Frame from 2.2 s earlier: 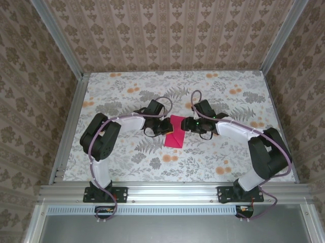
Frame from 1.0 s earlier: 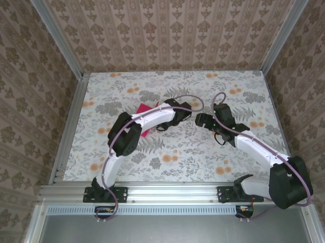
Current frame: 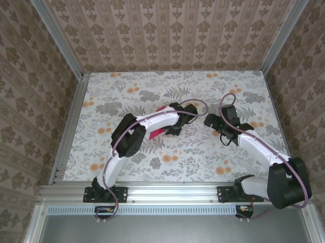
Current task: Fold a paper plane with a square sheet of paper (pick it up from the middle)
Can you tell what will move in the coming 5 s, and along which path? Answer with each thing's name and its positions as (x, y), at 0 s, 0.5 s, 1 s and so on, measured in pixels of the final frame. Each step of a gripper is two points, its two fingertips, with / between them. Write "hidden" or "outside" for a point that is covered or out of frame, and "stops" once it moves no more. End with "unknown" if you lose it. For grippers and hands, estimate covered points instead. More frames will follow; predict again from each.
pink paper sheet: (158, 122) (160, 122) (160, 123) (161, 125) (165, 127) (167, 130) (168, 131) (168, 131) (167, 130) stops
robot's left gripper: (163, 128)/(169, 131) (157, 117)/(169, 117) (131, 124)/(142, 118) (127, 126)/(140, 117) (147, 128)/(155, 125) (161, 127)/(166, 126) (160, 130)/(165, 128) (160, 130)/(165, 129) (161, 130)/(165, 129) (159, 125)/(163, 123) (159, 126)/(164, 124)
robot's right gripper: (209, 121)/(223, 128) (194, 124)/(207, 130) (165, 133)/(176, 138) (162, 136)/(164, 137) (172, 140)/(172, 140) (174, 141)/(176, 141) (176, 141)/(178, 143) (176, 139)/(177, 140) (171, 135)/(171, 135) stops

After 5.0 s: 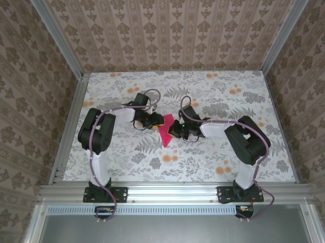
robot's left gripper: (159, 126)/(164, 124) (160, 126)/(164, 124) (160, 127)/(164, 125) (160, 127)/(164, 125) (161, 127)/(165, 125) (161, 127)/(165, 125) (161, 127)/(165, 125) (154, 125)/(158, 123) (163, 128)/(164, 128) (164, 132)/(164, 132) (163, 135)/(163, 135)

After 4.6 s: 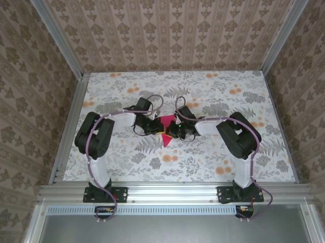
robot's right gripper: (166, 135)/(166, 135) (166, 134)/(166, 134) (167, 136)/(168, 136) (165, 142)/(166, 143) (165, 143)/(166, 144) (164, 143)/(165, 144) (163, 146)/(164, 147) (164, 142)/(165, 143) (168, 133)/(170, 134) stops

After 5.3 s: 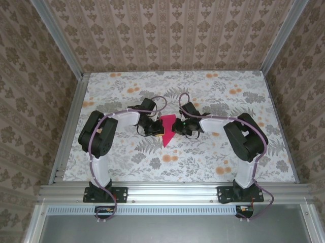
robot's right gripper: (172, 131)/(174, 132) (173, 131)/(174, 132) (174, 130)/(175, 131) (175, 128)/(176, 129) (176, 126)/(177, 126) (172, 130)/(173, 131) (171, 133)/(172, 134) (171, 133)/(172, 133) (171, 133)/(172, 133) (169, 133)/(170, 133) (166, 135)/(167, 135)

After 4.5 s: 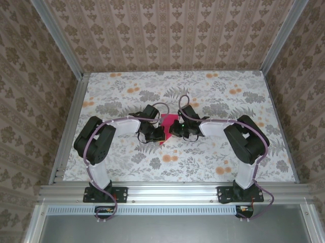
robot's left gripper: (163, 141)/(163, 141) (163, 141)/(163, 141) (163, 141)/(163, 141) (163, 141)/(163, 141) (163, 141)/(163, 141) (163, 142)/(163, 142) (162, 144)/(162, 144) (161, 146)/(162, 146) (158, 150)/(158, 150) (156, 134)/(161, 133) (158, 133)/(161, 132)
robot's right gripper: (169, 133)/(170, 133) (166, 135)/(167, 135) (168, 134)/(169, 134) (176, 127)/(177, 127) (170, 131)/(170, 131) (170, 133)/(171, 133) (170, 133)/(171, 133) (170, 133)/(171, 134) (170, 132)/(171, 133) (172, 121)/(179, 124) (173, 129)/(180, 132)

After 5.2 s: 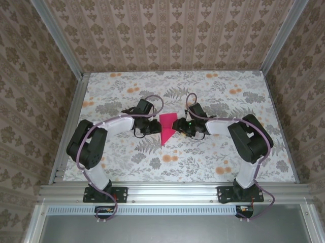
pink paper sheet: (168, 127) (167, 127) (166, 126) (167, 125) (173, 124) (184, 132) stops
robot's left gripper: (157, 132)/(160, 131) (155, 132)/(159, 132) (149, 133)/(153, 132) (145, 134)/(152, 131) (139, 130)/(154, 127) (154, 127)/(167, 130) (160, 127)/(170, 134) (170, 133)/(176, 140) (173, 134)/(177, 139) stops
robot's right gripper: (173, 129)/(179, 132) (170, 128)/(176, 131) (165, 127)/(170, 130) (167, 130)/(167, 131) (173, 124)/(173, 124) (182, 130)/(182, 130) (183, 134)/(183, 134) stops

